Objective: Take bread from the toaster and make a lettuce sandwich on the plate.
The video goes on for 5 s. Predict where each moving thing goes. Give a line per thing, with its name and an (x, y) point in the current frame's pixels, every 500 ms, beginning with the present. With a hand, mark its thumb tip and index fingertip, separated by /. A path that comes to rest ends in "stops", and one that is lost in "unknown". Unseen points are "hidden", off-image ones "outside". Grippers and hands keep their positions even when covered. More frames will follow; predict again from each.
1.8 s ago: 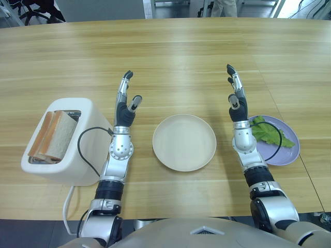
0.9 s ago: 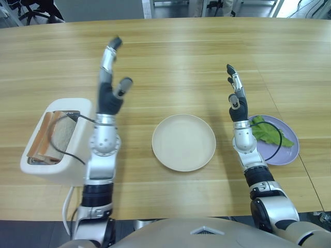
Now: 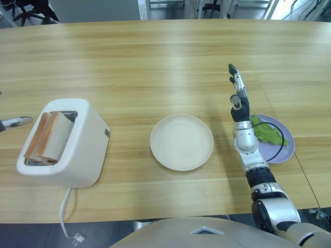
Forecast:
bread slice: (43, 139) (36, 141) (35, 141) (37, 139) (36, 130) (38, 98) (71, 91) (110, 91) (146, 101) (172, 124) (179, 135)
green lettuce leaf: (266, 132) (266, 132) (266, 132) (266, 132) (264, 131) (261, 130) (260, 130) (259, 130) (260, 127) (258, 119) (240, 117)
purple plate: (265, 138) (265, 138) (265, 138) (265, 138) (265, 138) (264, 137) (265, 134) (268, 130) (269, 127) stops
left robot hand: (31, 119)/(1, 93) (46, 130)/(23, 104) (44, 135)/(37, 113) (50, 130)/(43, 114) (51, 117)/(40, 101) (32, 86)/(18, 69) (58, 76)/(46, 61) (96, 74)/(87, 60) (133, 84)/(127, 74) (164, 107)/(159, 100) (172, 104)/(168, 93)
right robot hand: (233, 97)/(230, 65) (235, 97)/(232, 64) (235, 97)/(232, 64) (235, 97)/(232, 65) (267, 95)/(273, 64) (259, 126)/(266, 99) (257, 133)/(262, 114) (260, 132)/(261, 122) (263, 126)/(262, 121) (262, 115)/(261, 110) (245, 114)/(243, 107)

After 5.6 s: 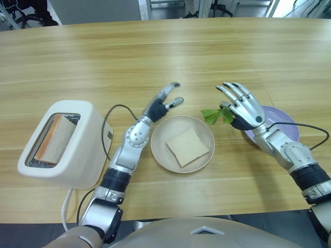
bread slice: (54, 141) hidden (54, 141) (52, 142) (52, 140) (55, 129) (35, 70) (114, 47) (183, 114) (191, 132) (190, 141)
green lettuce leaf: (218, 115) (192, 132) (188, 139) (187, 142) (191, 145) (196, 146) stops
left robot hand: (183, 100)/(179, 84) (107, 62)/(93, 26) (68, 120)/(50, 99) (66, 136)/(48, 114) (62, 140)/(49, 121) (57, 122)/(47, 106) (30, 64)/(14, 40) (99, 37)/(86, 19) (174, 104)/(169, 95) (185, 121)/(180, 115) (185, 132)/(180, 125)
right robot hand: (224, 112)/(221, 105) (195, 128)/(192, 122) (191, 136)/(188, 132) (188, 147)/(179, 123) (188, 153)/(176, 119) (192, 148)/(181, 112) (197, 138)/(189, 97) (225, 118)/(239, 63) (232, 112)/(253, 52) (228, 114)/(246, 58) (228, 115)/(245, 59)

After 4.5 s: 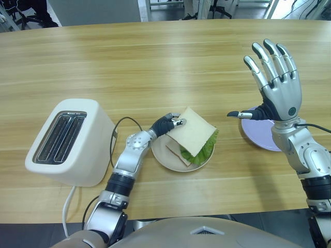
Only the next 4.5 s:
bread slice: (185, 146) (185, 146) (185, 146) (185, 146) (185, 146) (185, 144) (185, 131) (184, 117) (184, 105) (186, 103)
bread slice: (191, 132) (190, 141) (192, 144) (192, 144) (192, 144) (191, 141) (189, 128) (187, 113) (186, 103) (189, 101)
green lettuce leaf: (198, 146) (198, 146) (198, 146) (198, 146) (198, 146) (197, 143) (196, 130) (194, 116) (194, 105) (196, 103)
beige plate: (182, 143) (183, 144) (183, 144) (183, 144) (183, 144) (183, 141) (182, 127) (181, 113) (181, 102) (183, 100)
left robot hand: (185, 121)/(180, 115) (185, 132)/(180, 125) (188, 116)/(186, 107) (156, 112)/(155, 92) (132, 161)/(134, 156) (148, 178)/(153, 175) (163, 160)/(166, 157) (172, 141)/(173, 138) (166, 126)/(167, 111) (156, 118)/(159, 83)
right robot hand: (228, 114)/(246, 58) (228, 115)/(245, 59) (228, 115)/(245, 60) (229, 136)/(225, 105) (240, 154)/(234, 149) (225, 173)/(219, 169) (211, 158)/(207, 154) (199, 143)/(197, 138) (197, 133)/(195, 121) (205, 135)/(202, 109)

